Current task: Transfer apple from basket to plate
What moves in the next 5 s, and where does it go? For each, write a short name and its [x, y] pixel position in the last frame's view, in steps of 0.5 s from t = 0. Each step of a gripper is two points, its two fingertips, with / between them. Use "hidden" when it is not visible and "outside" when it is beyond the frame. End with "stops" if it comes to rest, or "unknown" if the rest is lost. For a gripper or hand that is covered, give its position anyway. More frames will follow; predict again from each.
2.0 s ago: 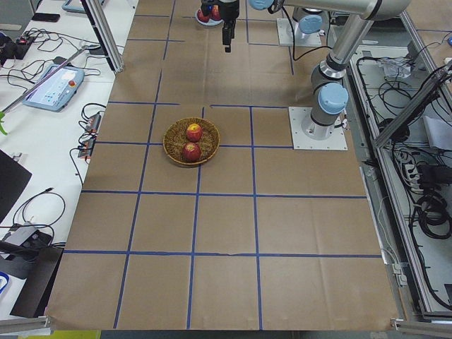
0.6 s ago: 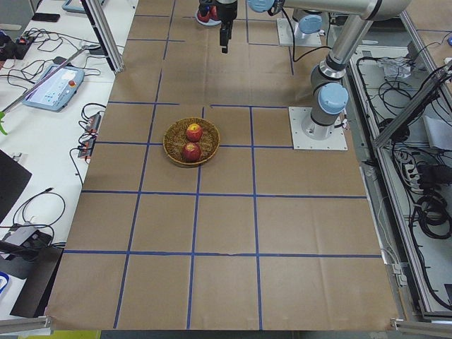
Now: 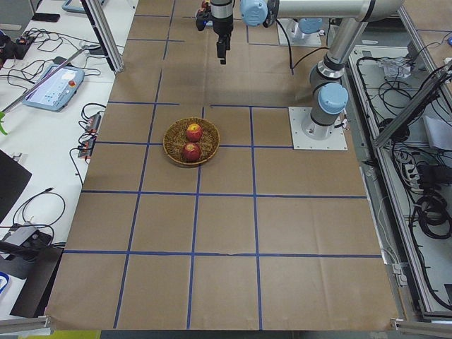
red-yellow apple: [194, 132] [194, 132] [194, 132] [194, 132] [194, 132] [194, 127] [194, 109] [193, 90] [195, 81] [198, 74] [201, 68]
robot's left gripper: [224, 64]/[228, 51] [208, 100]/[216, 87] [193, 124]/[203, 112] [187, 133]/[198, 121] [188, 137]/[199, 126] [190, 139]/[199, 128] [188, 133]/[194, 126] [188, 100]/[192, 94] [193, 69]/[195, 63] [199, 68]/[201, 62] [200, 71]/[201, 65]

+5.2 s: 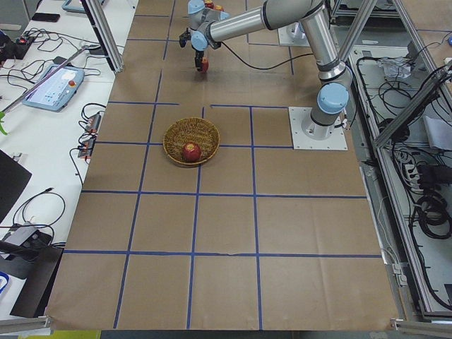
red-yellow apple: [202, 66] [202, 66] [202, 66] [202, 66] [202, 66] [202, 66] [202, 66] [202, 66] [202, 66] [200, 53] [199, 38]
robot's left gripper: [200, 71]/[202, 65] [200, 71]/[202, 64] [197, 65]/[200, 55] [202, 42]/[205, 31] [219, 29]/[223, 16] [222, 40]/[227, 27] [228, 46]/[232, 32] [224, 46]/[228, 32] [222, 51]/[226, 38] stops
robot's right gripper: outside outside outside outside outside [210, 13]/[213, 2] [203, 39]/[206, 28] [200, 59]/[203, 49] [200, 70]/[202, 59] [202, 71]/[205, 62] [197, 58]/[199, 51]

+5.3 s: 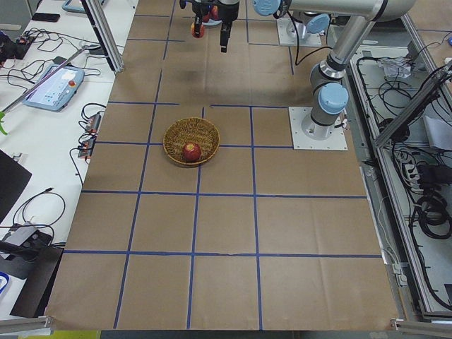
robot's right gripper: [198, 37]/[200, 30] [209, 7]/[209, 1] outside [211, 3]/outside [210, 5]/outside [210, 4]/outside outside outside outside stops

